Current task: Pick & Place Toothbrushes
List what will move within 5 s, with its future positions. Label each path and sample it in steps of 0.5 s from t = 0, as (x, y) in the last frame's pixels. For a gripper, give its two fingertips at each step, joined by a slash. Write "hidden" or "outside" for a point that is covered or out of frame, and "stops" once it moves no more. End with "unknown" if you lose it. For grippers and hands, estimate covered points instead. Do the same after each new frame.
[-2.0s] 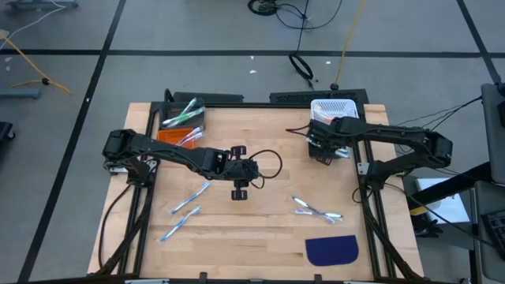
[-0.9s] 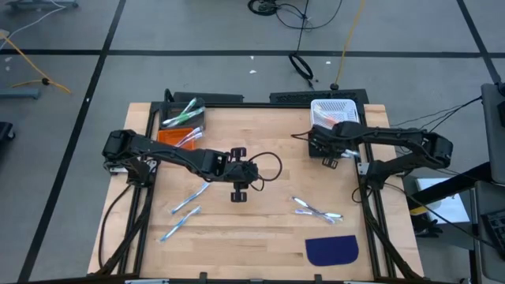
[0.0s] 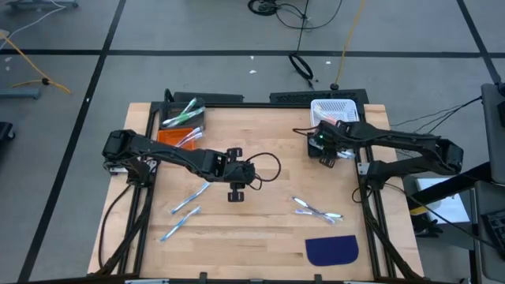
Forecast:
blue wrapped toothbrush: (190, 197) (190, 197) (190, 197) (190, 197) (190, 197) (191, 198) (191, 198) (215, 189) (242, 175) (260, 164) (266, 161)
robot's left gripper: (247, 172)/(247, 179) (232, 180)/(233, 187) (212, 189)/(214, 196) (196, 192)/(199, 198) (186, 193)/(190, 198) (187, 196)/(191, 201) (190, 199)/(190, 199) (212, 190)/(212, 190) (246, 177)/(246, 177) (263, 165)/(263, 166) (268, 163)/(268, 164)
robot's right gripper: (326, 149)/(329, 142) (302, 163)/(304, 156) (298, 173)/(299, 166) (295, 176)/(295, 168) (294, 175)/(295, 168) (293, 175)/(293, 167) (293, 175)/(293, 167) (292, 174)/(292, 166) (286, 172)/(287, 164) (272, 167)/(273, 159) (265, 164)/(266, 157)

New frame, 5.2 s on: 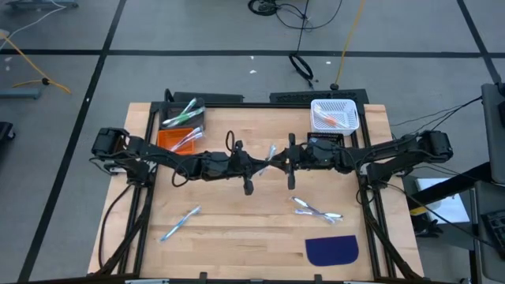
blue wrapped toothbrush: (267, 160) (287, 156) (307, 152) (327, 148) stops
robot's right gripper: (266, 162)/(266, 160) (268, 160)/(268, 160) (286, 148)/(286, 147) (314, 140)/(314, 140) (332, 143)/(333, 143) (336, 144)/(336, 143) (333, 144)/(334, 143) (331, 145)/(333, 142) (325, 145)/(328, 141) (316, 164)/(318, 160) (307, 200)/(308, 196)

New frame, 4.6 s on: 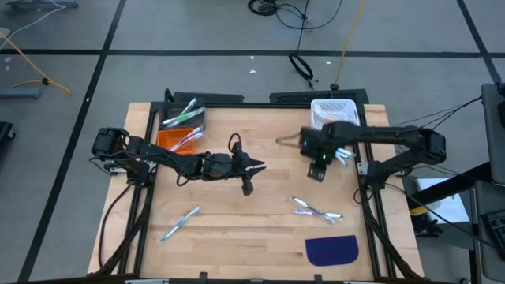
purple wrapped toothbrush: (313, 210) (313, 210) (313, 210) (313, 208) (311, 200) (296, 185) (283, 171) (277, 168) stops
purple and white toothbrush: (319, 214) (319, 214) (318, 214) (317, 215) (313, 211) (306, 213) stops
robot's left gripper: (264, 163)/(266, 167) (264, 166)/(265, 170) (264, 166)/(265, 170) (263, 166)/(264, 170) (263, 166)/(264, 171) (265, 165)/(266, 169) (267, 164)/(269, 168) (270, 165)/(271, 169) (271, 164)/(271, 168) (275, 164)/(276, 168) (276, 167)/(276, 167)
robot's right gripper: (315, 171)/(317, 167) (305, 205)/(306, 200) (304, 202)/(305, 198) (300, 207)/(301, 203) (299, 202)/(299, 202) (286, 181)/(286, 180) (275, 166)/(275, 165) (269, 164)/(270, 163) stops

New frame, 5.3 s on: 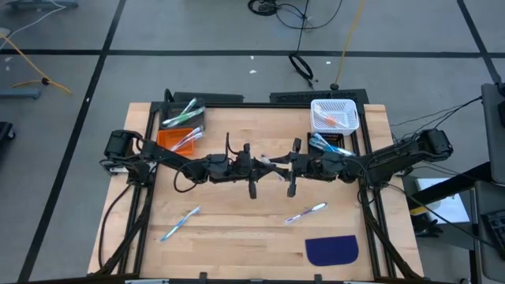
purple wrapped toothbrush: (273, 167) (249, 155) (189, 137) (180, 135) (181, 137) (181, 138) hidden hidden hidden (182, 139) (182, 139)
robot's left gripper: (276, 167)/(276, 167) (254, 154)/(255, 154) (205, 140)/(206, 140) (181, 134)/(181, 134) (176, 134)/(176, 135) (174, 134)/(174, 134) (174, 137)/(175, 138) (173, 137)/(176, 139) (172, 134)/(179, 139) (184, 163)/(189, 169) (188, 194)/(193, 201)

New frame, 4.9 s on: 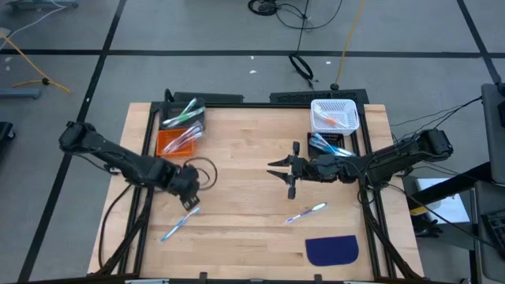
blue wrapped toothbrush: (180, 224) (180, 226) (184, 223) (193, 217) (221, 194) (248, 178) (263, 169) (270, 165) (273, 166) (276, 168) (290, 161)
robot's left gripper: (186, 188)/(191, 194) (183, 210)/(188, 216) (185, 216)/(187, 218) (201, 211)/(201, 211) (233, 190)/(233, 190) (262, 173)/(262, 174) (278, 168)/(278, 168) (277, 161)/(277, 161) (279, 164)/(279, 164) (282, 164)/(282, 165) (279, 159)/(280, 162)

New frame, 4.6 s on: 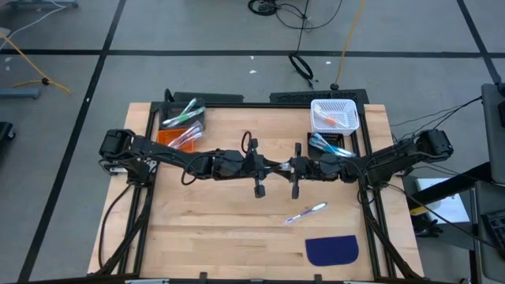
blue wrapped toothbrush: (277, 168) (293, 159) (309, 150) (319, 146) (321, 147) (323, 148) (328, 148) stops
robot's left gripper: (282, 164)/(282, 165) (276, 156)/(277, 160) (269, 158)/(270, 163) stops
robot's right gripper: (271, 170)/(271, 169) (274, 166)/(274, 165) (301, 139)/(301, 139) (318, 129)/(318, 128) (314, 135)/(315, 134) (316, 133)/(317, 133) (327, 133)/(328, 132) (339, 148)/(340, 148) (338, 145)/(339, 144) (334, 147)/(337, 142) (317, 169)/(319, 164)

